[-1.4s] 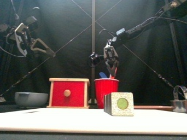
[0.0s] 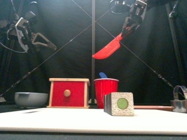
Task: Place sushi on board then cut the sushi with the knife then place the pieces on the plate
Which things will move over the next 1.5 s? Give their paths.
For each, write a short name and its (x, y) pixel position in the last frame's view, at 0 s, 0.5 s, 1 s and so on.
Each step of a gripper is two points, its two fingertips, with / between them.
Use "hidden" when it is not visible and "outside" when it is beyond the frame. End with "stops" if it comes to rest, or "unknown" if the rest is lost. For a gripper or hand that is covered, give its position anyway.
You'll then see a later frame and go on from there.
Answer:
red plastic knife: (111, 47) (112, 52) (110, 55) (105, 61)
left gripper: (56, 48)/(55, 50) (58, 37)/(59, 44) (66, 40)/(68, 50) (76, 54)/(76, 62)
right gripper: (122, 36)/(123, 36) (128, 42)/(130, 44) (130, 47)/(131, 48) (126, 52)/(128, 54)

